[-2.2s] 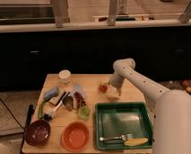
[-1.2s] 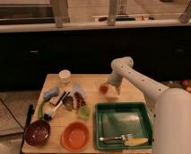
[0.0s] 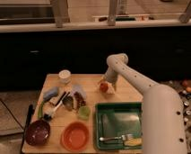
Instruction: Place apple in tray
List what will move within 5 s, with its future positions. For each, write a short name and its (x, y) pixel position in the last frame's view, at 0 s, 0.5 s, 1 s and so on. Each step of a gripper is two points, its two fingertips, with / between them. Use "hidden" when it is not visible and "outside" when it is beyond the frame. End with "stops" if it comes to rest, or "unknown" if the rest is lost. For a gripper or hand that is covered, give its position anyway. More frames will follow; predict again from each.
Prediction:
red apple: (104, 87) (104, 87) (104, 87) (105, 88) (105, 89) (105, 90) (106, 90) (107, 94) (107, 97) (108, 101) (109, 104)
robot's right gripper: (115, 92)/(99, 86) (112, 92)/(98, 87) (106, 90)/(101, 88) (104, 88)/(103, 88) (104, 88)/(102, 88) (105, 90)/(102, 90) (106, 93)/(102, 92) (107, 95)/(104, 95) (110, 100)/(104, 99) (112, 105)/(102, 103) (118, 109)/(100, 106)

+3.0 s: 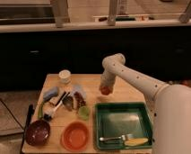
red apple: (106, 90) (107, 94) (107, 97) (108, 101) (109, 104) (110, 108) (111, 111) (112, 115) stops
robot's right gripper: (106, 93)/(102, 92) (107, 95)/(104, 95) (110, 100)/(104, 99) (112, 105)/(102, 103) (118, 109)/(100, 106) (118, 112)/(103, 110) (118, 114)/(105, 112) (121, 114)/(102, 112) (122, 116)/(102, 114) stops

